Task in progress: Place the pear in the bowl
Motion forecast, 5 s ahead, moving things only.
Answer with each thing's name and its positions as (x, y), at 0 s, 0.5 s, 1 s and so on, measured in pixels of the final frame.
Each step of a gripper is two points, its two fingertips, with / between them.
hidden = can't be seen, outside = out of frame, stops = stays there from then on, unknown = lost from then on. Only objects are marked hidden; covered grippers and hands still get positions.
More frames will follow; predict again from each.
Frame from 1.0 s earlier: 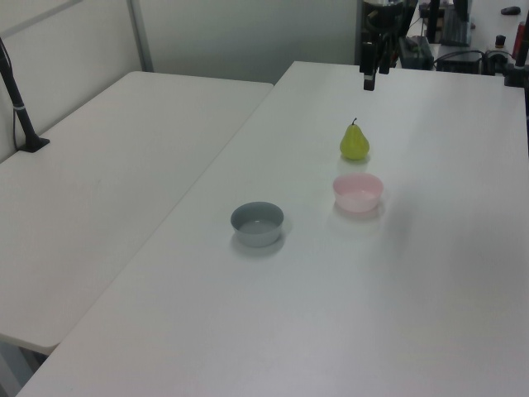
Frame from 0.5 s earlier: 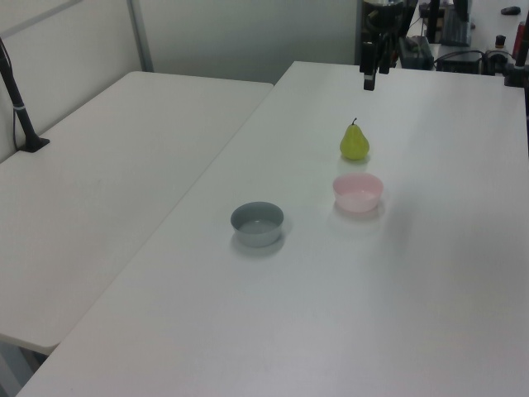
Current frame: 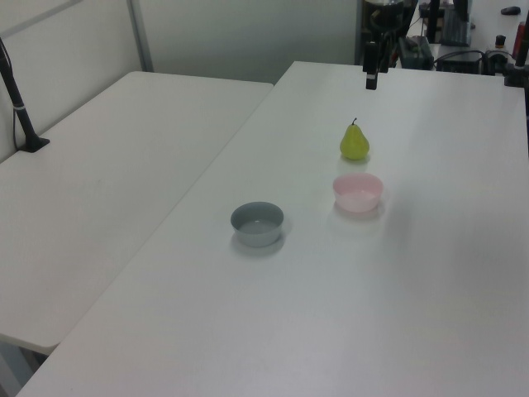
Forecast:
green pear: (355, 143) (355, 143) (355, 143) (354, 143) (354, 142) (355, 135) (360, 103) (363, 99) (364, 138) (361, 167) (360, 178)
gripper: (382, 73)/(372, 89) (386, 61)/(383, 77) (369, 95)/(368, 111) (358, 128)/(356, 145) (357, 135)/(357, 152) (358, 136)/(358, 150) (366, 97)/(363, 110) (364, 87)/(357, 101) (369, 133)/(367, 149) (366, 161)/(364, 178) (363, 173)/(361, 190)

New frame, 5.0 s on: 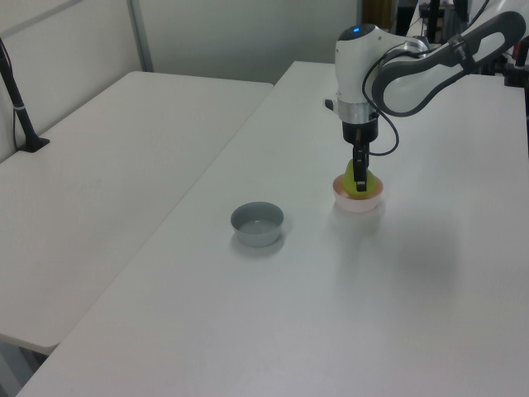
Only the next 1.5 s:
gripper: (363, 174)/(361, 191) (362, 167)/(360, 189) (366, 134)/(363, 155) (395, 75)/(386, 92)

